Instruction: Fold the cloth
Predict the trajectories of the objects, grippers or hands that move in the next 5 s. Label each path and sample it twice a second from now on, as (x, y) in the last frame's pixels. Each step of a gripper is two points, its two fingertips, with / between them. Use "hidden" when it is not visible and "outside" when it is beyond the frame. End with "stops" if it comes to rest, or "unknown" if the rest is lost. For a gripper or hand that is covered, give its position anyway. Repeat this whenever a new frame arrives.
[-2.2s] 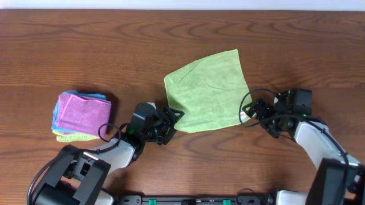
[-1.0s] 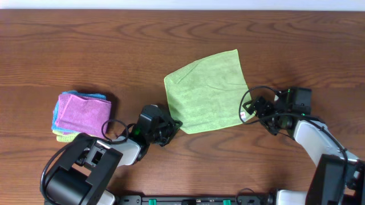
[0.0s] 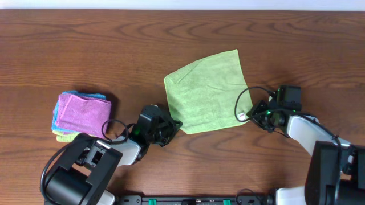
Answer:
green cloth with white tag: (209, 94) (209, 106) (208, 121) (208, 126) (208, 119) (207, 113) (206, 110) (204, 107) (203, 106) stops
robot's left gripper: (181, 124)/(181, 124) (182, 136)/(182, 135) (175, 154)/(175, 154) (174, 155)/(174, 154) (167, 137)/(168, 136) (169, 116)/(169, 115) (167, 106)/(168, 106) (168, 103)/(168, 102) (166, 100)/(166, 99) (163, 99)/(165, 98) (153, 103)/(172, 92)
robot's right gripper: (248, 115)/(248, 115) (245, 132)/(245, 132) (248, 146)/(248, 146) (248, 143)/(248, 143) (246, 124)/(246, 124) (245, 108)/(245, 108) (243, 98)/(243, 98) (243, 94)/(243, 94) (240, 93)/(240, 93) (238, 90)/(241, 92) (231, 85)/(252, 94)

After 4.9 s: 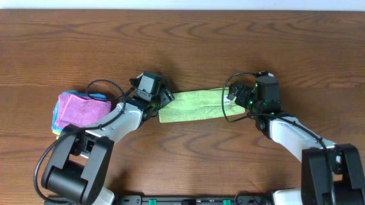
green cloth with white tag: (201, 105) (201, 105) (201, 105) (201, 105) (201, 105) (201, 105) (200, 106) (200, 106) (198, 107) (194, 107) (189, 108)
robot's left gripper: (154, 103)/(170, 92) (151, 93)/(173, 84) (148, 93)/(169, 94) (164, 91)/(165, 91) (166, 100)/(167, 100) (166, 104)/(166, 104) (166, 104)/(166, 104) (165, 107)/(165, 107) stops
robot's right gripper: (231, 86)/(252, 95) (236, 100)/(255, 116) (234, 107)/(249, 126) (235, 108)/(247, 129) (235, 103)/(246, 124) (234, 98)/(243, 115) (238, 109)/(238, 109) (237, 108)/(237, 108) (234, 105)/(234, 105) (215, 96)/(215, 96) (202, 102)/(202, 102)

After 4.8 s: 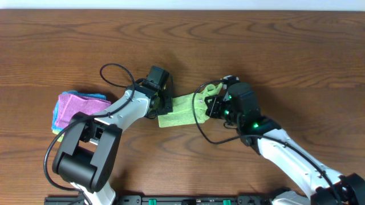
green cloth with white tag: (190, 108) (187, 108) (183, 109) (178, 107) stops
robot's left gripper: (165, 109)/(166, 109) (162, 106)/(163, 106) (160, 89)/(161, 89) (139, 88)/(140, 88) (124, 86)/(124, 86) (123, 87)/(124, 87) (123, 88)/(123, 88) (123, 89)/(123, 89) (128, 89)/(128, 89) (135, 91)/(149, 85) (129, 97)/(143, 92)
robot's right gripper: (206, 100)/(206, 100) (201, 101)/(201, 101) (194, 101)/(194, 101) (174, 96)/(174, 96) (162, 109)/(162, 109) (158, 117)/(158, 117) (147, 121)/(165, 116) (135, 114)/(158, 107) (183, 91)/(210, 86) (241, 128)/(271, 126) (246, 138)/(273, 145)

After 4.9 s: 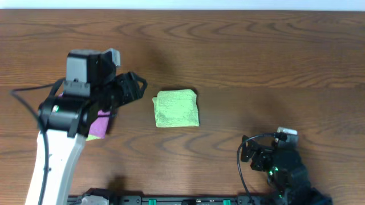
green cloth with white tag: (176, 108) (176, 108) (176, 108) (176, 108) (176, 108) (176, 108) (177, 107) (178, 108) (181, 110) (172, 106) (143, 89)
robot's left gripper: (131, 90)/(145, 85) (119, 126)/(133, 120) (138, 129)/(150, 117) (143, 131)/(153, 116) (155, 130)/(165, 114) (156, 129)/(166, 113) (160, 123)/(170, 107) (166, 115)/(173, 105) (170, 114)/(170, 114) (171, 108)/(171, 108) (139, 87)/(140, 87)

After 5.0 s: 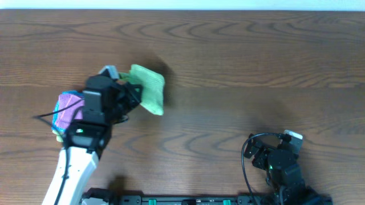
green cloth with white tag: (143, 89) (107, 88) (92, 99) (89, 99) (85, 101) (81, 104) (76, 106) stops
robot's left gripper: (139, 87)/(140, 87) (101, 87)/(102, 86) (87, 95)/(87, 95) (80, 98)/(80, 98) (68, 106)/(69, 105) (64, 109)/(65, 107) (53, 118)/(59, 107) (49, 126)/(57, 108) (42, 124)/(52, 103) (50, 111)/(59, 92) (79, 108)/(93, 91)

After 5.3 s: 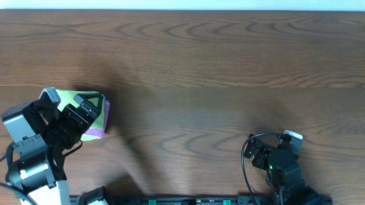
robot's left gripper: (86, 116)/(101, 97) (87, 115)/(107, 100) (81, 115)/(110, 107) (83, 129)/(110, 122) (88, 137)/(118, 138) (95, 143)/(123, 145) stops
robot's right gripper: (251, 136)/(277, 146) (251, 136)/(277, 146) (251, 136)/(277, 146) (251, 136)/(277, 146) (251, 136)/(277, 146) (251, 136)/(277, 146) (251, 136)/(277, 146) (251, 136)/(277, 146) (258, 135)/(287, 143) (257, 143)/(287, 143) (261, 143)/(291, 143)

